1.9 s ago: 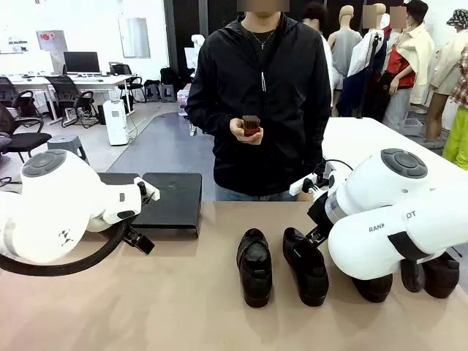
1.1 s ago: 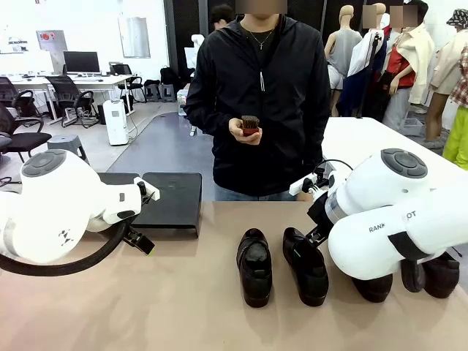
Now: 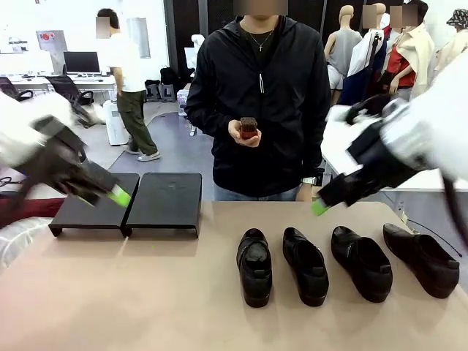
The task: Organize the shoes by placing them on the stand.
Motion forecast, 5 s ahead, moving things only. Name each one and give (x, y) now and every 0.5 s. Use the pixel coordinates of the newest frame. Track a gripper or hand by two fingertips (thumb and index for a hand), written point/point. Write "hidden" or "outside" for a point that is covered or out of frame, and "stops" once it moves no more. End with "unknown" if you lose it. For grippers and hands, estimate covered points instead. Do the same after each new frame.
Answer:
black leather shoe: (255, 268) (255, 268) (255, 267) (256, 266) (256, 264) (254, 227) (252, 190) (251, 160) (253, 157) (256, 153) (256, 150)
red-brown shoe brush: (249, 128) (247, 130) (241, 133) (231, 136) (222, 140) (222, 137) (223, 135) (225, 133) (238, 131) (246, 128) (247, 125)
hand on the left: (240, 125)/(260, 132) (238, 127)/(259, 134) (231, 132)/(253, 137) (221, 140)/(244, 140) (210, 147)/(235, 143) (211, 143)/(235, 141) (212, 138)/(235, 139) (217, 134)/(237, 135) (233, 132)/(251, 128) (245, 129)/(260, 122) (245, 125)/(259, 119)
hand on the right: (296, 205)/(301, 216) (290, 201)/(294, 213) (281, 212)/(288, 229) (271, 235)/(281, 257) (261, 257)/(274, 285) (261, 218)/(271, 246) (260, 179)/(267, 207) (260, 147)/(265, 175) (262, 142)/(268, 170) (265, 137)/(271, 166) (267, 134)/(271, 164)
robot's left gripper: (116, 196)/(91, 195) outside outside stops
robot's right gripper: (352, 202)/(322, 208) outside/(461, 186) outside/(454, 186) (455, 194)/(417, 194) outside/(443, 192) outside outside/(437, 232) (418, 256)/(384, 253) (414, 254)/(380, 252) (405, 250)/(373, 246) (400, 267)/(371, 262)

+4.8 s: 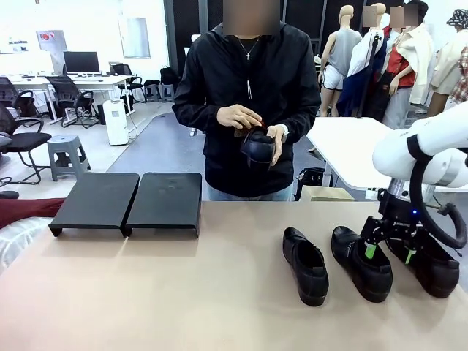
black leather shoe: (258, 151) (254, 149) (252, 150) (251, 150) (251, 165) (253, 204) (254, 243) (255, 262) (255, 268) stops
black leather shoe: (363, 263) (363, 263) (363, 263) (381, 254) (399, 245) (412, 238) (425, 231) (433, 229) (437, 230) (340, 238) (218, 248)
red-brown shoe brush: (249, 126) (245, 125) (235, 116) (230, 115) (227, 118) (227, 120) (227, 122) (228, 123) (230, 124) stops
hand on the left: (246, 127)/(261, 120) (242, 123)/(257, 117) (231, 111)/(244, 120) (225, 113)/(240, 122) (221, 117)/(238, 125) (220, 120)/(237, 128) (219, 122)/(237, 130) (220, 123)/(238, 132) (222, 124)/(240, 132) (224, 123)/(242, 130) (226, 122)/(244, 127)
hand on the right: (268, 135)/(273, 165) (264, 133)/(268, 162) (262, 134)/(267, 163) (261, 134)/(266, 163) (261, 151)/(266, 179) (263, 193)/(269, 222) (265, 235)/(273, 265) (267, 230)/(272, 259) (270, 194)/(268, 220) outside outside
robot's right gripper: (402, 262)/(370, 258) (394, 268)/(374, 265) (385, 268)/(381, 268) (391, 262)/(390, 262) (437, 249)/(435, 249) (410, 259)/(409, 259) (408, 239)/(407, 239) outside outside (331, 232)/(329, 232) (234, 259)/(232, 259)

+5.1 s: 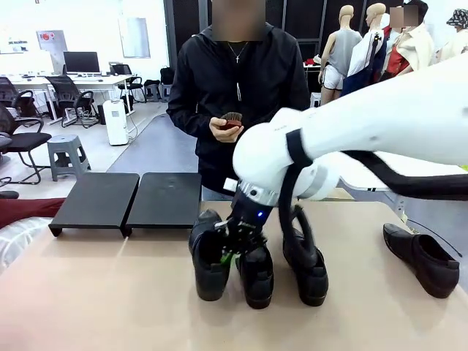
black leather shoe: (306, 266) (306, 266) (306, 266) (306, 266) (306, 266) (307, 240) (295, 188) hidden hidden (264, 149) (271, 148)
black leather shoe: (210, 255) (201, 286) (201, 293) stops
red-brown shoe brush: (231, 121) (227, 121) (231, 121) (234, 123) (235, 125) hidden hidden (233, 119) (230, 118) (231, 116) (243, 117)
hand on the left: (225, 122)/(243, 127) (222, 121)/(240, 127) (225, 122)/(243, 127) (227, 123)/(244, 129) (227, 124)/(245, 131) (226, 125)/(245, 132) (225, 124)/(244, 131) (226, 121)/(244, 127) (223, 119)/(241, 124) (226, 118)/(244, 121) (239, 117)/(256, 119)
hand on the right: outside outside outside (314, 227)/(334, 249) (317, 253)/(334, 283) (321, 239)/(334, 273) (310, 181)/(317, 206) outside outside (272, 136)/(273, 160) (280, 134)/(283, 158)
robot's right gripper: (226, 264)/(225, 264) (215, 293)/(213, 293) (218, 298)/(205, 296) (231, 272)/(201, 267) (234, 269)/(198, 270) (199, 292)/(161, 300) (205, 278)/(168, 283) (219, 259)/(182, 261) (363, 213)/(328, 196) outside outside

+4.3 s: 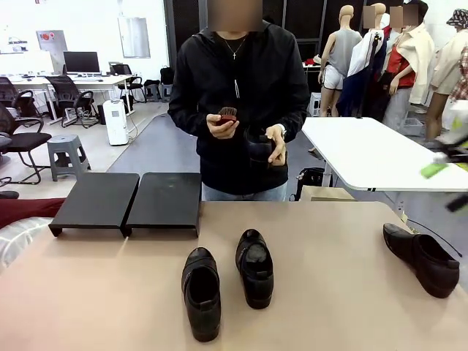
black leather shoe: (261, 149) (268, 148) (275, 147) (282, 146) (287, 146) (283, 147) (279, 149) (276, 149) (279, 149) stops
red-brown shoe brush: (227, 116) (239, 117) (251, 117) (263, 118) (271, 119) (268, 119) (264, 120) (263, 122) (265, 122) stops
hand on the left: (220, 118)/(238, 122) (234, 118)/(251, 120) (247, 117)/(264, 117) (261, 117)/(277, 115) (271, 117)/(287, 113) (267, 118)/(283, 115) (263, 119)/(279, 118) (260, 121)/(276, 118) (263, 121)/(279, 120) stops
hand on the right: (268, 137)/(270, 161) (277, 135)/(279, 159) (285, 133)/(288, 157) (294, 131)/(297, 156) (300, 130)/(303, 155) (295, 132)/(299, 156) (291, 135)/(294, 158) (287, 136)/(291, 159) (290, 135)/(294, 158) (292, 135)/(296, 158) (294, 134)/(297, 157)
robot's left gripper: outside outside outside outside (54, 197)/(22, 204) (66, 199)/(31, 207) (94, 210)/(54, 219) (123, 216)/(79, 221) (201, 240)/(162, 245) (233, 275)/(197, 281) (237, 283)/(201, 286)
robot's right gripper: (458, 213)/(436, 177) outside outside stops

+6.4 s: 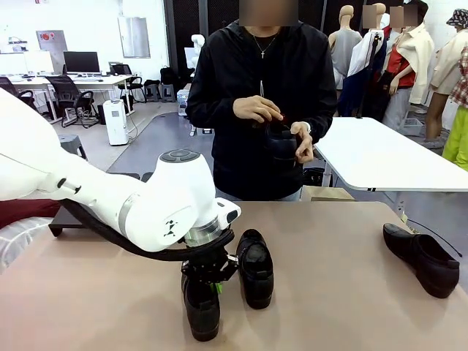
black leather shoe: (201, 294) (186, 281) (105, 240) (113, 224) (121, 208) (130, 199) (140, 192) (146, 191) (149, 193) stops
robot's left gripper: (218, 289)/(216, 289) (195, 270)/(193, 270) (116, 236)/(115, 236) (122, 246)/(120, 245) (126, 207)/(125, 207) (160, 175)/(158, 175) (151, 183)/(149, 183) (154, 186)/(152, 186) (163, 183)/(148, 180) (168, 180)/(140, 175) (132, 195)/(114, 195)

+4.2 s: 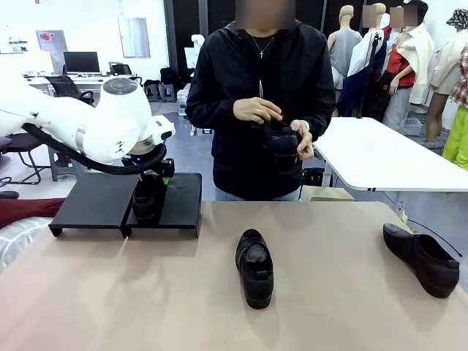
robot's left gripper: (165, 182)/(145, 178) (170, 184)/(142, 181) (89, 218)/(73, 216) (47, 221)/(23, 230) (57, 228)/(34, 232) stops
robot's right gripper: outside outside outside outside outside outside (430, 246)/(396, 232) (438, 252)/(400, 242) (442, 247)/(406, 243) (444, 245)/(409, 241) (439, 251)/(405, 247)

